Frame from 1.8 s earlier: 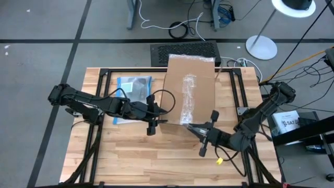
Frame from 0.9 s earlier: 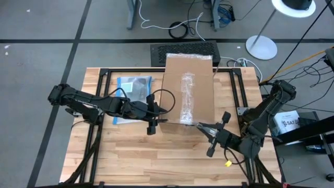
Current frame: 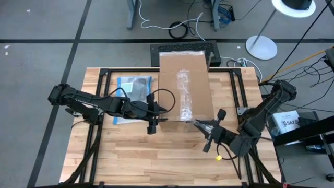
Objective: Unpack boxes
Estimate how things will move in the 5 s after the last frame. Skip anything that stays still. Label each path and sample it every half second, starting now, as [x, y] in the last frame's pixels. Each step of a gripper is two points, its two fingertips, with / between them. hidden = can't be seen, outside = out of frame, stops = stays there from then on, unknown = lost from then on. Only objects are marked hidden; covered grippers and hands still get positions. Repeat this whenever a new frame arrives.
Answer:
grey utility knife: [203, 126] [207, 127] [217, 128] [218, 133] [215, 140] [211, 148] [214, 146] [219, 138] [217, 132] [215, 131] [213, 131]
robot's left gripper: [168, 113]/[168, 121] [167, 113]/[168, 121] [168, 114]/[168, 122] [166, 115]/[167, 124] [152, 117]/[153, 126] [152, 121]/[154, 128] [153, 121]/[154, 129] [149, 118]/[152, 124] [149, 107]/[154, 112] [146, 104]/[151, 108] [154, 109]/[158, 115]
robot's right gripper: [194, 123]/[195, 120] [198, 125]/[199, 122] [202, 122]/[204, 119] [214, 131]/[215, 128] [210, 152]/[211, 148] [201, 156]/[202, 153] [205, 143]/[207, 141] [216, 136]/[218, 134] [215, 127]/[217, 126] [216, 121]/[219, 119] [205, 123]/[207, 121]

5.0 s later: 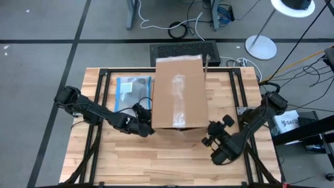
cardboard box: [180, 99] [180, 116] [179, 120] [178, 117] [179, 125] [180, 132] [180, 133] stops
grey utility knife: [213, 131] [218, 137] [220, 135] [219, 128] [215, 127] [210, 127] [211, 128] [216, 137] [223, 149] [217, 170] [186, 176]
robot's left gripper: [154, 109]/[158, 115] [153, 119]/[155, 126] [149, 110]/[152, 118] [148, 104]/[151, 112] [153, 115]/[155, 122] [154, 116]/[157, 123] [151, 115]/[154, 123] [140, 114]/[143, 123] [139, 109]/[143, 119] [158, 96]/[160, 109] [171, 97]/[170, 108]
robot's right gripper: [205, 123]/[207, 121] [204, 139]/[205, 136] [203, 133]/[204, 130] [203, 124]/[204, 122] [203, 129]/[204, 126] [208, 131]/[209, 129] [210, 133]/[211, 131] [212, 135]/[213, 133] [222, 148]/[223, 146] [207, 175]/[207, 172] [178, 179]/[178, 176]

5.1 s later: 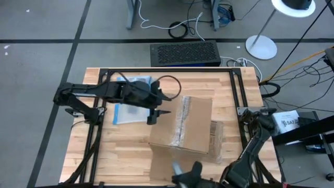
cardboard box: [182, 134] [182, 134] [182, 135] [182, 134] [182, 134] [181, 132] [182, 131] [182, 131] [182, 131] [185, 127] [189, 122]
grey utility knife: [180, 175] [175, 171] [175, 167] [175, 168] [175, 164] [181, 164] [186, 165] [179, 160] [174, 158] [178, 156] [188, 152]
robot's right gripper: [173, 180]/[173, 178] [167, 176]/[167, 174] [167, 167]/[167, 165] [166, 169]/[166, 167] [167, 166]/[167, 163] [172, 166]/[172, 164] [180, 167]/[180, 164] [170, 160]/[170, 157] [165, 158]/[165, 156] [169, 157]/[169, 154] [180, 154]/[180, 151]

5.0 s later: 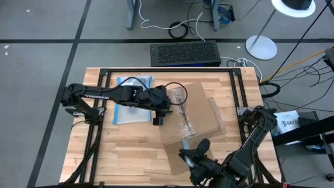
cardboard box: [189, 122] [191, 121] [189, 120] [190, 123] [188, 123] [186, 124] [186, 124] [186, 124] [186, 124] [181, 121] [183, 120]
grey utility knife: [188, 152] [194, 150] [198, 146] [189, 123] [186, 114] [177, 108] [164, 102] [161, 96] [166, 100] [164, 98] [163, 86]
robot's left gripper: [173, 105]/[173, 112] [173, 108]/[173, 112] [171, 111]/[171, 114] [172, 110]/[171, 114] [158, 101]/[159, 105] [152, 94]/[152, 97] [146, 94]/[146, 98] [148, 101]/[148, 105] [158, 107]/[157, 111] [152, 118]/[151, 121] [146, 104]/[145, 107]
robot's right gripper: [180, 154]/[180, 151] [187, 152]/[187, 150] [189, 142]/[191, 139] [183, 113]/[185, 110] [184, 95]/[187, 94] [175, 102]/[177, 100] [156, 98]/[159, 96] [153, 87]/[156, 85] [161, 93]/[164, 91] [159, 92]/[162, 90] [153, 79]/[156, 77]

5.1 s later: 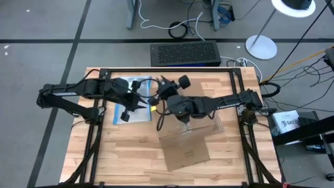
cardboard box: [184, 120] [184, 120] [184, 120] [184, 120] [182, 122] [178, 124] [178, 126] [178, 126] [178, 126] [176, 128] [172, 129]
grey utility knife: [163, 84] [171, 89] [173, 90] [173, 92] [172, 101] [172, 107] [178, 123] [187, 138] [198, 151] [200, 153] [197, 147]
robot's left gripper: [147, 104]/[146, 107] [160, 104]/[159, 108] [164, 104]/[162, 107] [163, 104]/[162, 107] [163, 102]/[162, 105] [161, 99]/[160, 102] [159, 88]/[159, 91] [160, 69]/[161, 72] [158, 59]/[160, 62] [159, 75]/[160, 77] [148, 99]/[148, 101]
robot's right gripper: [158, 77]/[160, 76] [168, 82]/[171, 81] [170, 84]/[173, 83] [170, 84]/[172, 83] [168, 95]/[171, 94] [168, 102]/[171, 100] [169, 110]/[172, 108] [175, 145]/[177, 142] [190, 162]/[191, 159] [196, 149]/[198, 147] [193, 142]/[195, 140]

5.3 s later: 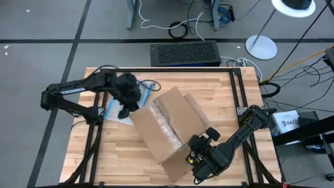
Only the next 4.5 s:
cardboard box: [170, 131] [162, 136] [161, 137] [161, 137] [161, 137] [161, 137] [161, 137] [161, 137] [161, 137] [165, 140]
grey utility knife: [195, 144] [189, 138] [198, 138] [190, 139] [178, 140] [176, 134] [190, 117] [190, 111] [188, 116] [183, 119]
robot's left gripper: [139, 110]/[138, 113] [122, 120]/[121, 123] [122, 102]/[122, 105] [125, 106]/[124, 109] [135, 110]/[134, 114] [133, 110]/[132, 114] [137, 111]/[136, 115] [137, 110]/[138, 114] [133, 114]/[133, 114] [138, 120]/[139, 121]
robot's right gripper: [192, 140]/[194, 138] [190, 134]/[191, 131] [192, 138]/[193, 135] [201, 150]/[202, 146] [170, 149]/[170, 145] [158, 131]/[158, 127] [190, 116]/[189, 112] [191, 108]/[190, 105] [187, 115]/[187, 111] [178, 119]/[178, 116]

